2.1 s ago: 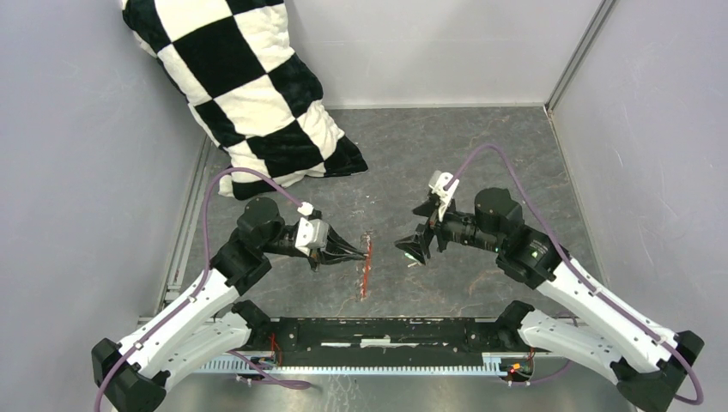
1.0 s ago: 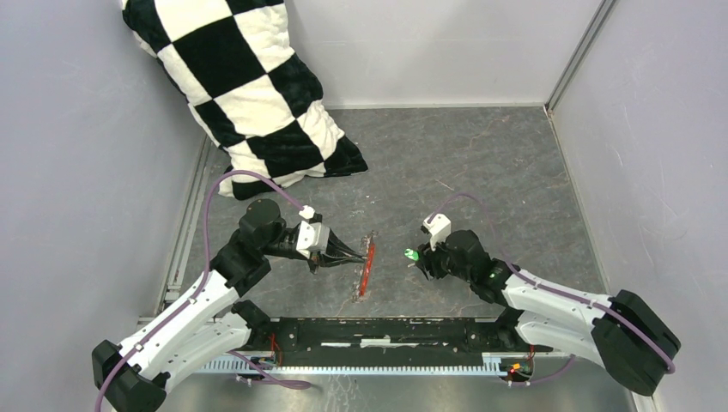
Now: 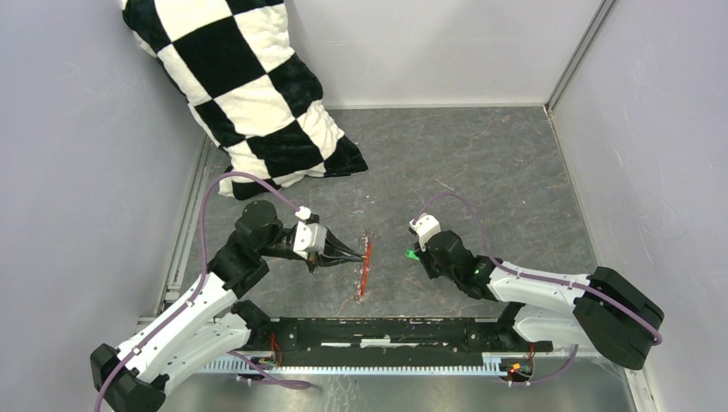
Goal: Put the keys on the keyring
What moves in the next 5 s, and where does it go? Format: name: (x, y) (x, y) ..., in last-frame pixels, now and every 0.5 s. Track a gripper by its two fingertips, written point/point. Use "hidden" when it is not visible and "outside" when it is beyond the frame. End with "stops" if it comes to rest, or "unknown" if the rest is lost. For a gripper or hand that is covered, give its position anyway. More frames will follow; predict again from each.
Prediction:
metal keyring with red handle: (364, 267) (364, 268) (364, 274) (362, 279) (360, 284) (359, 286) stops
key with green tag: (413, 257) (409, 254) (388, 255) (381, 269) (374, 278) (370, 283) (366, 288) stops
robot's left gripper: (364, 257)/(364, 257) (363, 257)/(363, 257) (363, 266)/(363, 266) (363, 270)/(363, 270) (361, 276)/(361, 276) stops
robot's right gripper: (421, 258)/(423, 257) (417, 245)/(417, 245) (396, 250)/(396, 250) (387, 265)/(387, 265) (375, 273)/(375, 273) (375, 276)/(375, 276) (369, 280)/(369, 280) stops

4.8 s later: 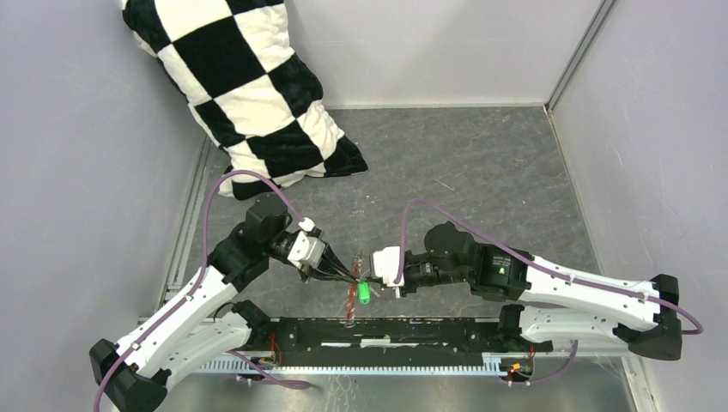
key with green tag: (365, 291) (364, 290) (363, 289) (362, 292) (361, 295) (361, 295) (358, 293) (358, 290) (358, 285) (367, 280) (393, 271)
robot's right gripper: (366, 279)/(366, 279) (364, 282)/(364, 282) (363, 282)/(363, 282) (361, 284)/(361, 284) (360, 287)/(360, 287) (360, 285)/(360, 285) (357, 283)/(357, 283) (357, 276)/(357, 276) (356, 273)/(356, 273) (356, 265)/(356, 265) (394, 262)/(394, 262)

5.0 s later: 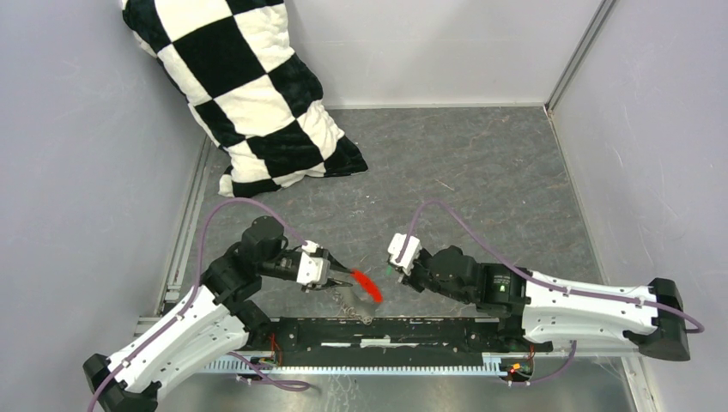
robot's left gripper: (355, 273)/(353, 283) (341, 284)/(338, 295) (317, 227)/(323, 241) (316, 233)/(321, 248) (316, 234)/(320, 249) (311, 223)/(317, 236) stops
robot's right gripper: (391, 261)/(391, 261) (405, 271)/(406, 270) (376, 283)/(382, 264) (349, 314)/(346, 299) (336, 303)/(331, 293) (344, 304)/(338, 295) (343, 302)/(339, 296) (340, 299)/(337, 294) (340, 305)/(335, 299) (340, 300)/(335, 294) (340, 298)/(336, 294)

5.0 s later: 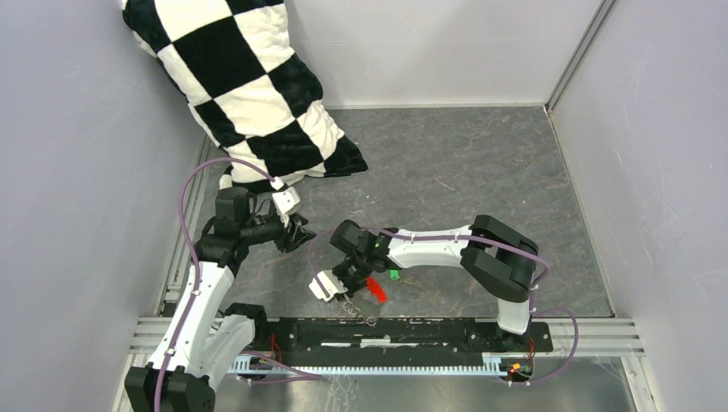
metal keyring with red handle: (363, 296) (364, 297) (359, 290) (348, 280) (335, 270) (330, 267) stops
robot's left gripper: (308, 222)/(315, 233) (307, 220)/(315, 232) (308, 219)/(315, 230) (318, 247)/(320, 260) (322, 255)/(322, 270) (324, 251)/(323, 266) (325, 251)/(324, 264) (322, 251)/(321, 273) (317, 235)/(318, 251) (316, 234)/(318, 250) (319, 258)/(319, 268)
robot's right gripper: (340, 298)/(336, 294) (341, 297)/(341, 296) (341, 281)/(341, 281) (338, 267)/(338, 267) (328, 256)/(328, 256) (323, 257)/(323, 257) (322, 258)/(322, 258) (323, 260)/(323, 260) (324, 261)/(324, 261) (324, 262)/(324, 262) (323, 256)/(323, 256)

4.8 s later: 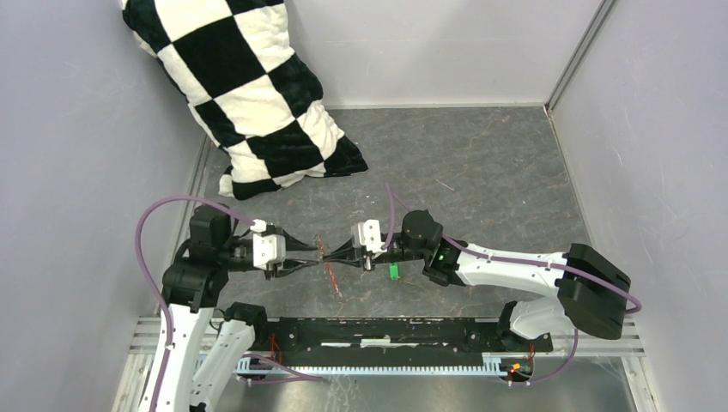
robot's left gripper: (318, 248)/(319, 260) (320, 262)/(320, 271) (321, 257)/(321, 267) (322, 252)/(322, 263) (323, 257)/(323, 262) (323, 265)/(323, 265) stops
robot's right gripper: (323, 257)/(323, 257) (323, 255)/(323, 255) (323, 255)/(323, 255) (322, 256)/(322, 256) (320, 259)/(320, 259) (333, 258)/(331, 239) (346, 269)/(344, 257) (339, 276)/(336, 267) (342, 270)/(341, 255) (391, 277)/(398, 260) (398, 281)/(402, 268)

